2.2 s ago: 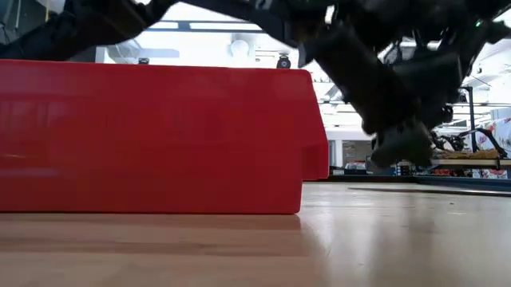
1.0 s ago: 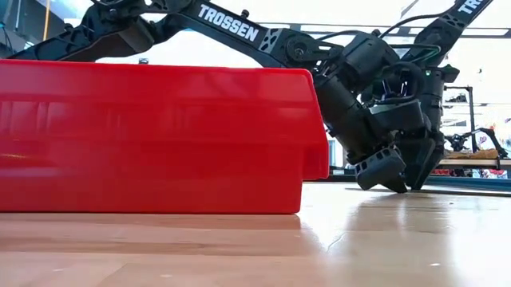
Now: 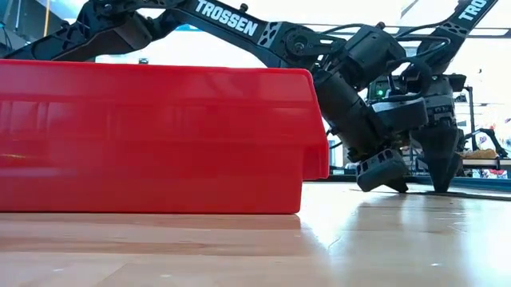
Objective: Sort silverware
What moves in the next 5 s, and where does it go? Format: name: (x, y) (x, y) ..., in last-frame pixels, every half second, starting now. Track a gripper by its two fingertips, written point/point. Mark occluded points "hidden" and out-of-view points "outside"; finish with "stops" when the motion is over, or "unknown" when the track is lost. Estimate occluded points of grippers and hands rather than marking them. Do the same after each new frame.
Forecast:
iridescent table knife: (442, 191) (441, 191) (439, 190) (440, 189) (452, 179) (452, 181) (450, 186) (441, 185) (413, 158) (386, 132) (352, 85)
iridescent table knife: (434, 194) (441, 195) (441, 195) (441, 195) (433, 194) (424, 192) (415, 191) (420, 192) stops
robot's left gripper: (403, 200)/(403, 200) (414, 205)/(414, 205) (414, 207)/(414, 207) (409, 199)/(409, 199) (400, 190)/(400, 190) (386, 182)/(389, 187) (381, 178)/(383, 185) (385, 178)/(388, 184) (379, 169)/(381, 175) (391, 90)/(394, 96) outside
robot's right gripper: (434, 185)/(439, 195) (424, 193)/(430, 202) (421, 196)/(424, 204) (413, 200)/(413, 200) (403, 166)/(403, 166) (410, 175)/(410, 175) (411, 184)/(411, 184) (416, 192)/(417, 193) (421, 199)/(421, 199) (389, 141)/(389, 141) (348, 53)/(348, 53)

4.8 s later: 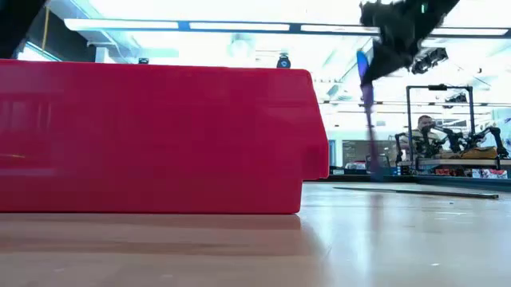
iridescent table knife: (370, 116) (327, 38) (259, 20) (219, 18) (169, 50) (144, 86) hidden hidden hidden hidden hidden
robot's left gripper: outside outside outside outside outside outside outside outside outside (1, 163)/(1, 163) (60, 160)/(60, 160)
robot's right gripper: (359, 88)/(359, 88) (325, 4)/(325, 4) outside outside (156, 45)/(156, 45) (123, 98)/(123, 98) (108, 55)/(113, 64) outside (346, 66)/(342, 67) (363, 174)/(361, 173) (322, 196)/(323, 194)

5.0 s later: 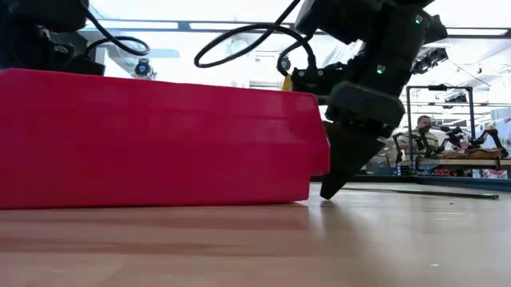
robot's left gripper: (60, 160)/(60, 160) (84, 153)/(84, 153) (85, 151)/(85, 151) (56, 147)/(56, 147) (54, 147)/(54, 147) (58, 136)/(58, 136) (77, 112)/(77, 112) (99, 125)/(99, 125) stops
robot's right gripper: (322, 196)/(323, 194) (313, 192)/(317, 192) (325, 197)/(326, 194) (347, 184)/(346, 178) (304, 170)/(308, 168) (320, 132)/(321, 126) (304, 141)/(308, 137) (279, 160)/(284, 158) (262, 151)/(268, 151) (289, 149)/(295, 149) (274, 170)/(281, 170)

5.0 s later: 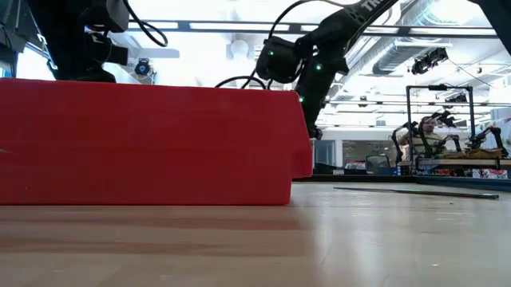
iridescent table knife: (420, 192) (420, 192) (420, 192) (420, 192) (420, 192) (418, 193) (420, 193) (431, 193) stops
robot's left gripper: (101, 125)/(101, 125) (101, 125)/(101, 125) (92, 128)/(92, 128) (96, 125)/(96, 125) (122, 88)/(122, 88) (163, 52)/(163, 52) (172, 48)/(172, 48) (252, 41)/(252, 41) (456, 29)/(456, 29) (425, 161)/(425, 161) (412, 200)/(412, 200)
robot's right gripper: (274, 170)/(281, 170) (269, 168)/(275, 168) (278, 153)/(283, 152) (382, 100)/(385, 100) (424, 170)/(426, 171) (435, 204)/(436, 200) (439, 193)/(439, 192) (437, 170)/(437, 170) (442, 183)/(445, 182) (484, 197)/(484, 197) (458, 177)/(457, 181)

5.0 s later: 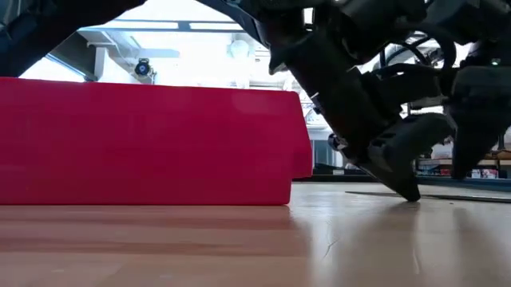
iridescent table knife: (433, 196) (429, 197) (432, 195) (435, 192) (436, 190) (409, 125) (356, 69) (274, 49) (192, 29) (155, 51) hidden
robot's left gripper: (412, 200)/(412, 200) (411, 203)/(411, 203) (415, 225)/(415, 225) (422, 217)/(422, 217) (419, 215)/(419, 215) (364, 73)/(364, 73) outside outside outside outside outside
robot's right gripper: (458, 177)/(457, 181) (436, 185)/(437, 199) (435, 188)/(437, 205) (438, 189)/(439, 206) (451, 213)/(451, 214) (412, 162)/(412, 162) (329, 16)/(329, 16) outside outside (142, 50)/(142, 50) (163, 120)/(163, 120)

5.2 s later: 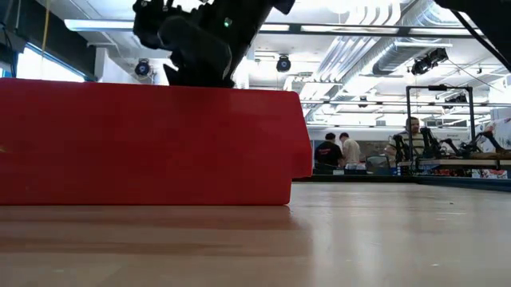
robot's left gripper: outside outside outside outside outside outside outside outside (423, 7)/(423, 7) (437, 59)/(437, 59) (441, 72)/(441, 72)
robot's right gripper: (163, 141)/(163, 141) (146, 108)/(154, 110) (350, 19)/(329, 41) outside outside outside outside outside outside outside outside

